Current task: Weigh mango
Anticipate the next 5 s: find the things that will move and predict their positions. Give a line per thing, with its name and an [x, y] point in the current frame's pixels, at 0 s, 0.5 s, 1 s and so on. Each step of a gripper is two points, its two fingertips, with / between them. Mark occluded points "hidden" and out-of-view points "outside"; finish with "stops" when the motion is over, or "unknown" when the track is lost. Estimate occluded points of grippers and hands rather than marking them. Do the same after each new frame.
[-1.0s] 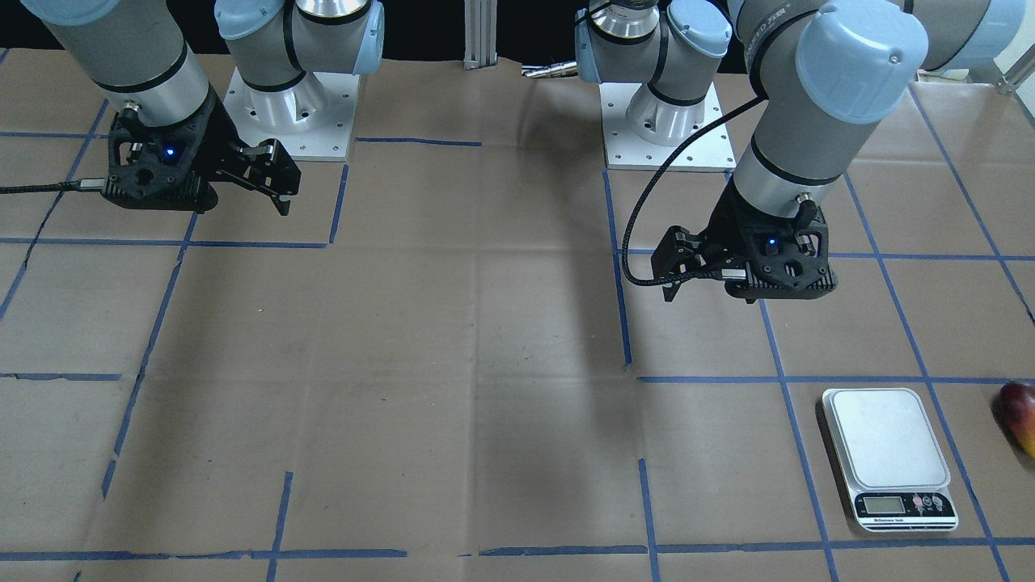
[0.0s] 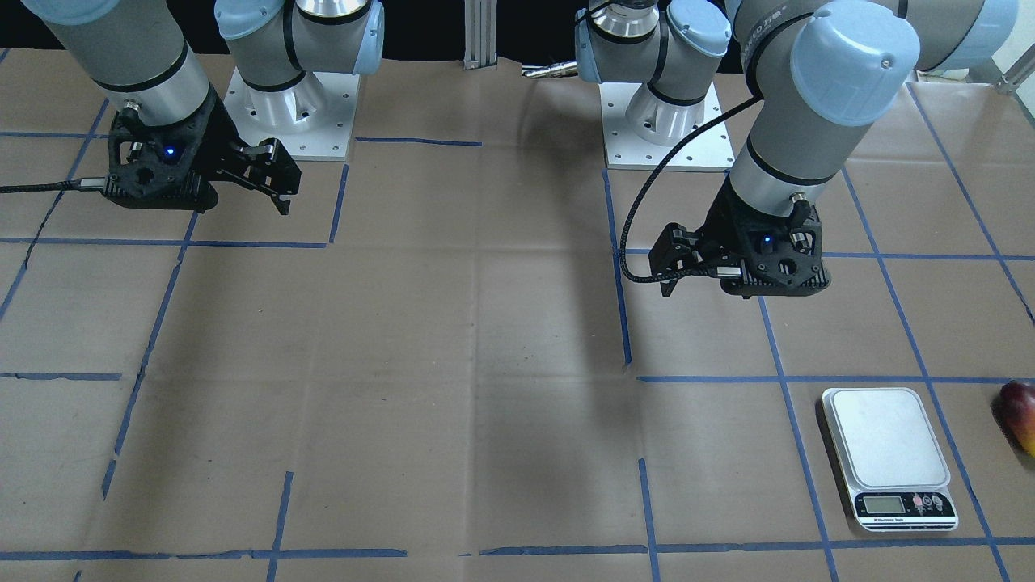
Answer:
red and yellow mango: [1022, 419] [1022, 419] [1022, 419] [1022, 419] [1022, 419] [1022, 419] [1022, 419] [1022, 419] [1017, 418] [1005, 416] [994, 413]
robot's left gripper: [739, 294]/[667, 292] [742, 294]/[670, 292] [823, 304]/[751, 306] [927, 325]/[855, 327] [997, 358]/[930, 360] outside/[997, 411] outside outside/[1014, 434] outside/[1004, 429] outside/[1004, 420] [1026, 403]/[990, 406]

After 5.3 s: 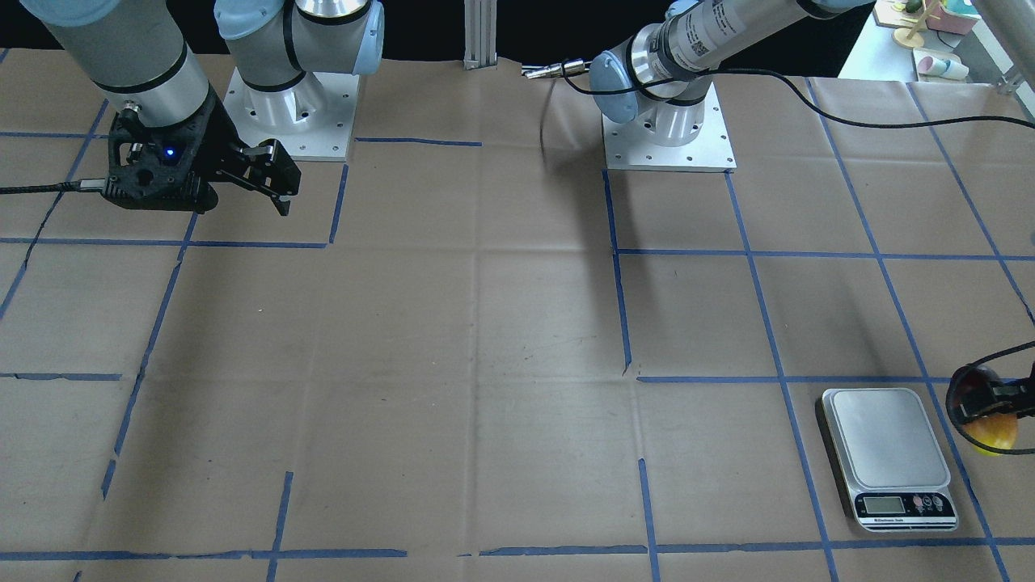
red and yellow mango: [988, 412] [958, 422] [929, 432] [906, 440] stops
robot's left gripper: [988, 419]/[950, 419] [936, 442]/[897, 439] [920, 450]/[881, 446] [928, 449]/[876, 444] [979, 420]/[912, 416] [931, 355]/[854, 356] [797, 308]/[723, 310] [765, 287]/[693, 287] [788, 274]/[713, 278] stops

